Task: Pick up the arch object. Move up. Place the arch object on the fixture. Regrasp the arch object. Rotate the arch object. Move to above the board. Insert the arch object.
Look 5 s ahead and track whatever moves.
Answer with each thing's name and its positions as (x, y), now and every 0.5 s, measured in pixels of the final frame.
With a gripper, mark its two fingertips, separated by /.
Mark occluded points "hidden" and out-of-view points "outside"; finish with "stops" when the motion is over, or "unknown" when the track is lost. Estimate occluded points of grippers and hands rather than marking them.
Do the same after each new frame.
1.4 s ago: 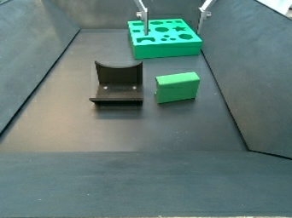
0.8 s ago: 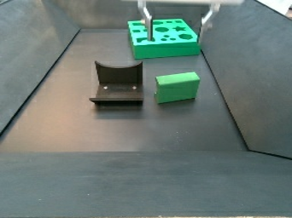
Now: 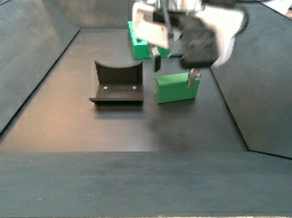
green arch block: (177, 87) (177, 88) (177, 88) (177, 88) (177, 89) (178, 87) (179, 71) (182, 50) (184, 25) (168, 2) (149, 0)
gripper: (158, 72)/(187, 85) (163, 87)/(182, 105) (156, 90)/(168, 110) (158, 96)/(163, 105) (158, 98)/(163, 107) (158, 96)/(164, 105) (160, 82)/(166, 91) (160, 64)/(167, 72) (163, 36)/(171, 44) (146, 17)/(157, 22) (129, 16)/(143, 21)

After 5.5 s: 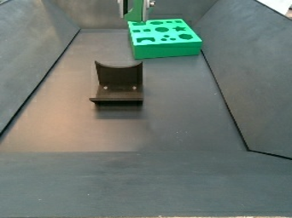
green arch block: (136, 0) (128, 8) (116, 11) (116, 25) hidden hidden hidden (116, 74) stops
gripper: (125, 17)/(143, 20) (116, 28)/(136, 30) (106, 29)/(125, 28) (109, 39)/(127, 38) (111, 68)/(127, 68) (111, 90)/(125, 90) (102, 90)/(134, 90) (97, 70)/(132, 71) (94, 50)/(131, 50) (95, 12)/(133, 11) (96, 7)/(133, 5)

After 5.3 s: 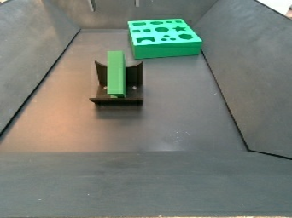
green arch block: (116, 74) (116, 74) (116, 74) (116, 74) (116, 74) (116, 74) (116, 74) (116, 74) (119, 71) (133, 54) (160, 29)
gripper: (96, 9)/(134, 6) (95, 9)/(134, 6) (96, 8)/(136, 6) (95, 6)/(136, 4) (97, 16)/(137, 14) (102, 49)/(138, 46) (104, 69)/(138, 67) (103, 74)/(136, 72) (115, 70)/(130, 69) (131, 51)/(147, 50) (152, 25)/(170, 24)

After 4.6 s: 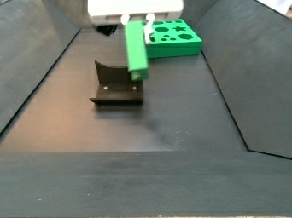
green arch block: (136, 50) (166, 24) (190, 4) (189, 4) (187, 6) (186, 8) (184, 23) (180, 46) (176, 69) (176, 74) (176, 74)
gripper: (134, 46)/(151, 45) (158, 18)/(176, 18) outside outside outside outside (177, 20)/(195, 20) (174, 48)/(190, 48) (171, 68)/(186, 68) (171, 69)/(185, 69) (162, 59)/(196, 59)

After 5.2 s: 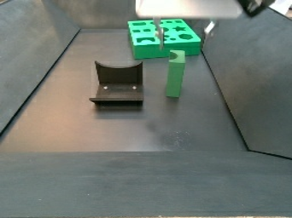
green arch block: (176, 74) (176, 74) (176, 74) (176, 74) (176, 74) (176, 74) (173, 65) (171, 56) (168, 47) (164, 19) (161, 3)
gripper: (163, 48)/(198, 48) (165, 43)/(201, 47) (167, 41)/(200, 50) (171, 39)/(196, 53) (176, 38)/(191, 54) (179, 39)/(187, 55) (178, 55)/(183, 73) (176, 64)/(178, 72) (171, 42)/(173, 49) (168, 13)/(170, 18) outside

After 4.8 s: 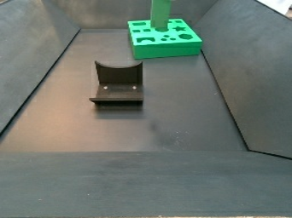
green arch block: (161, 3) hidden hidden hidden hidden hidden hidden (144, 1) (143, 4) (144, 10) (147, 16)
gripper: outside outside outside outside outside outside outside outside outside (139, 11)/(151, 11) (143, 18)/(153, 17)

